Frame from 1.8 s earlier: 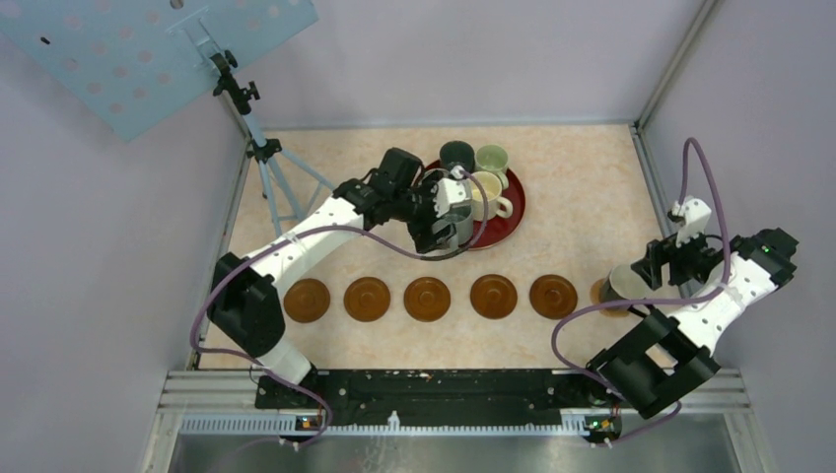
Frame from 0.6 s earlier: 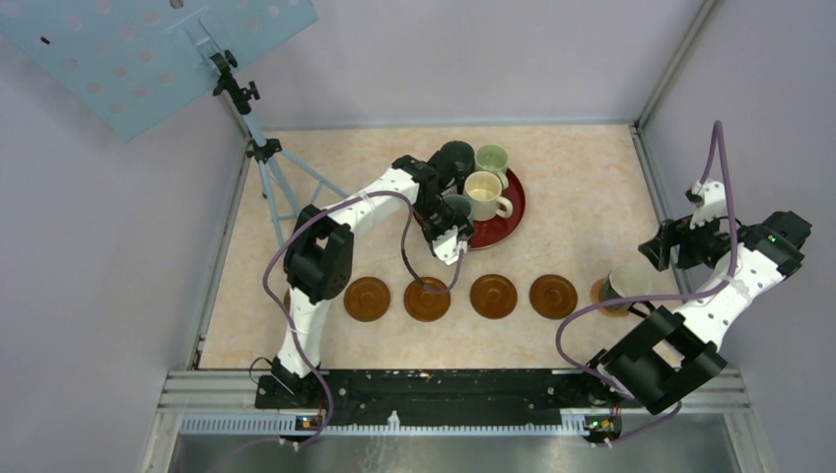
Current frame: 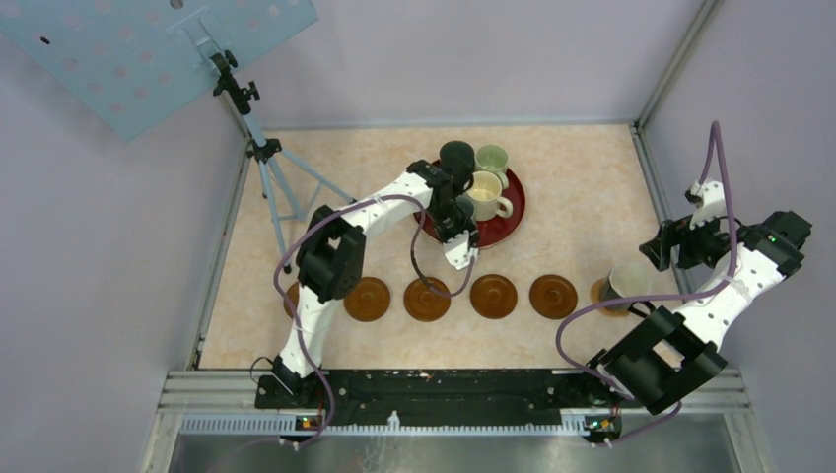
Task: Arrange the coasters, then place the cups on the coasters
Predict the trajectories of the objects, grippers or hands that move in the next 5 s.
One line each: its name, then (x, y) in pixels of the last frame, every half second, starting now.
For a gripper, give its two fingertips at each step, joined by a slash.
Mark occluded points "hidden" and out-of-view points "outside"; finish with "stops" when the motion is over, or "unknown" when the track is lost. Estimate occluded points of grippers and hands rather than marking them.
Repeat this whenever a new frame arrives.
grey-blue mug: (458, 213) hidden hidden hidden hidden hidden (357, 261) (324, 284) (308, 298) stops
robot's left gripper: (473, 239)/(463, 245) (473, 240)/(466, 243) (471, 239)/(464, 241) (464, 235)/(458, 237) (456, 228)/(450, 231) (428, 232)/(422, 236) (368, 255)/(363, 260) (322, 271)/(319, 277) (316, 276)/(314, 283) (308, 281)/(306, 287) (312, 282)/(309, 295)

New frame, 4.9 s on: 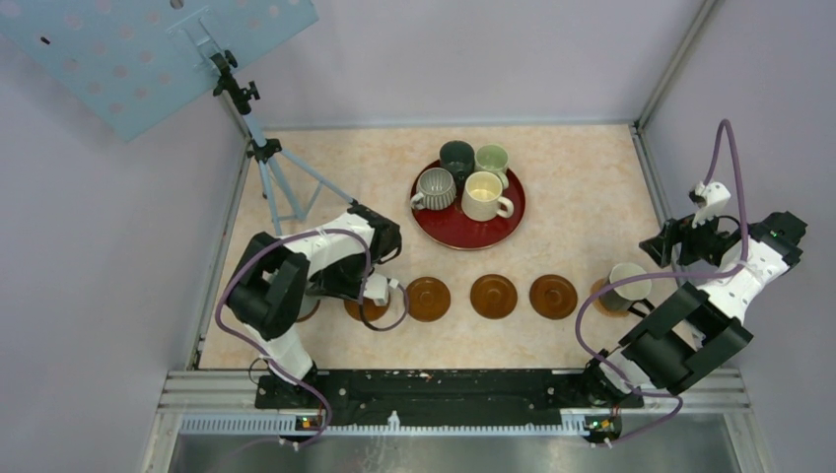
robot's left gripper: (311, 282)/(309, 294) (336, 264)/(335, 275) (321, 261)/(321, 263) (317, 264)/(317, 280) (320, 264)/(319, 288) (317, 277)/(315, 302) (338, 243)/(335, 277) (410, 175)/(422, 207) (416, 189)/(433, 210) (417, 202)/(426, 209) (419, 210)/(424, 213)

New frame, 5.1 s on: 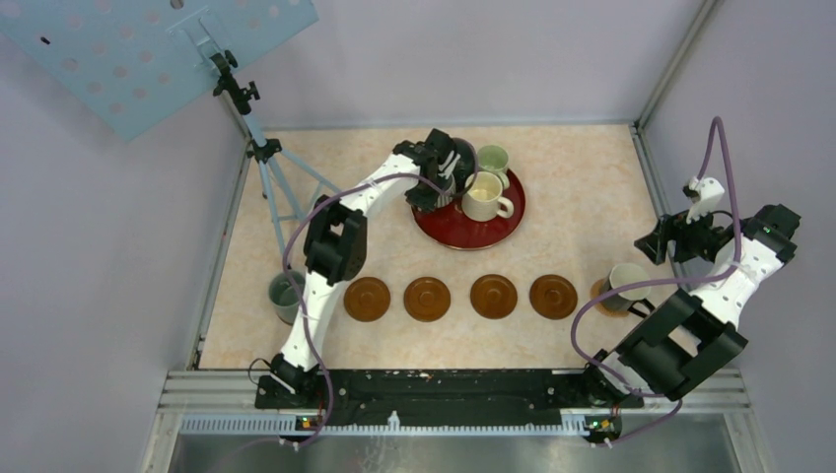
ribbed grey mug: (436, 189) (425, 188) (396, 199) (372, 255) (371, 276) (369, 284) (368, 291) stops
robot's left gripper: (419, 210)/(424, 213) (412, 213)/(418, 214) (383, 227)/(389, 228) (358, 286)/(364, 288) (355, 305)/(361, 307) (353, 312)/(359, 313) (352, 316)/(359, 318) (342, 312)/(376, 323) (363, 257)/(395, 274) (395, 256)/(374, 294) (389, 309)/(353, 330)

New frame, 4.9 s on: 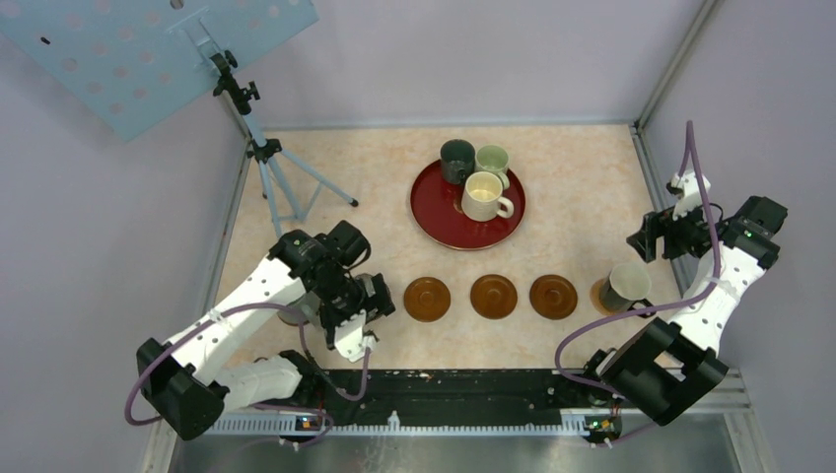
robot's left gripper: (390, 305)/(355, 327) (376, 324)/(339, 339) (386, 317)/(349, 332) (399, 316)/(363, 329) (414, 306)/(378, 321) (418, 308)/(381, 326) (456, 242)/(445, 275) (417, 183)/(432, 210) (398, 193)/(416, 219) (385, 193)/(405, 215) (378, 192)/(399, 215)
robot's right gripper: (628, 238)/(656, 226) (628, 238)/(655, 227) (628, 238)/(655, 227) (629, 239)/(656, 226) (629, 239)/(656, 227) (629, 241)/(656, 228) (591, 222)/(614, 209) (526, 207)/(541, 194) (499, 207)/(510, 197) (494, 210)/(498, 206) (496, 213)/(498, 211)

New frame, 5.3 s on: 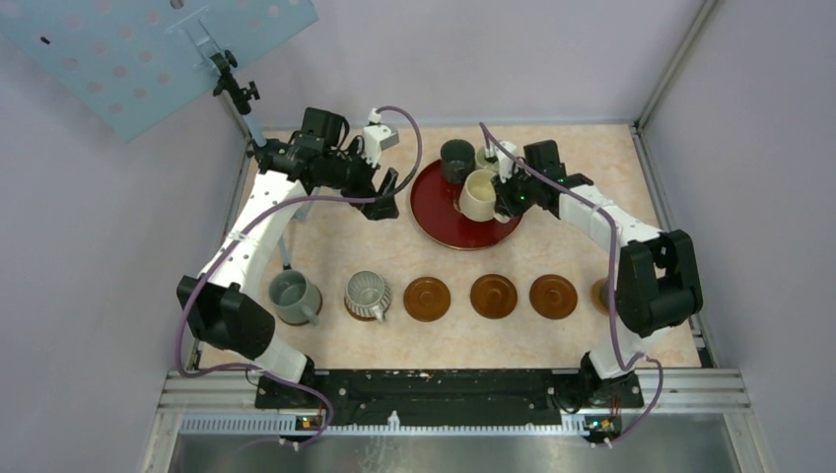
cream mug: (481, 196) (448, 232) (435, 263) (432, 277) (428, 285) (428, 290) stops
robot's left gripper: (376, 192)/(397, 213) (371, 189)/(393, 210) (366, 187)/(390, 208) (358, 190)/(382, 210) (354, 190)/(379, 210) (351, 196)/(376, 215) (347, 198)/(373, 217) (348, 200)/(373, 218) (348, 200)/(373, 218) (351, 196)/(375, 215) (354, 171)/(379, 191)
robot's right gripper: (496, 207)/(499, 205) (465, 231)/(467, 229) (450, 281)/(453, 278) (448, 284)/(451, 281) (443, 295)/(446, 293) (442, 300)/(445, 298) (439, 302)/(442, 300) (438, 307)/(441, 305) (432, 305)/(444, 297) (429, 286)/(450, 270) (481, 208)/(502, 194)

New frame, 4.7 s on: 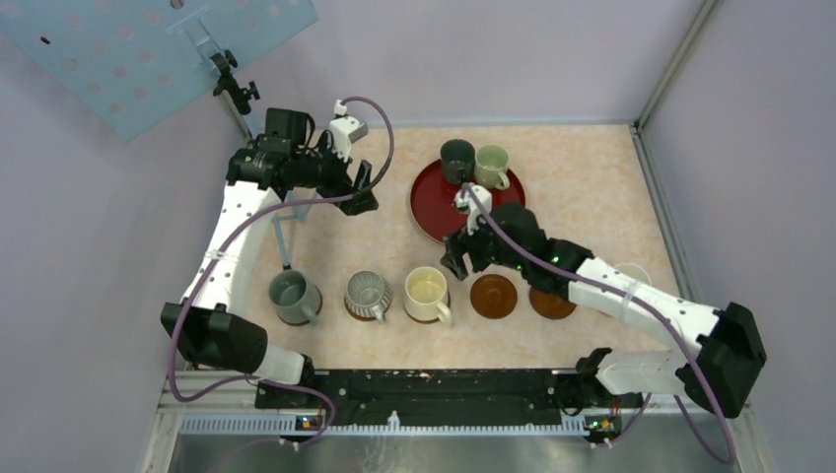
light green mug: (492, 166) (492, 166) (492, 166) (492, 166) (492, 165) (492, 164) (503, 184) (518, 225) (509, 260) (503, 269) (500, 277)
robot's left gripper: (353, 184)/(377, 204) (355, 166)/(380, 187) (357, 164)/(381, 184) (357, 164)/(382, 184) (358, 164)/(382, 184) (361, 163)/(384, 184) (366, 163)/(388, 183) (367, 170)/(389, 189) stops
robot's right gripper: (442, 258)/(464, 240) (497, 196)/(517, 185) (493, 184)/(509, 177) (493, 181)/(504, 176) (498, 181)/(501, 180) (500, 183)/(503, 181) (509, 178)/(512, 177) (530, 253)/(533, 251) (528, 271)/(531, 268) (513, 287)/(517, 285) (510, 295)/(514, 293)

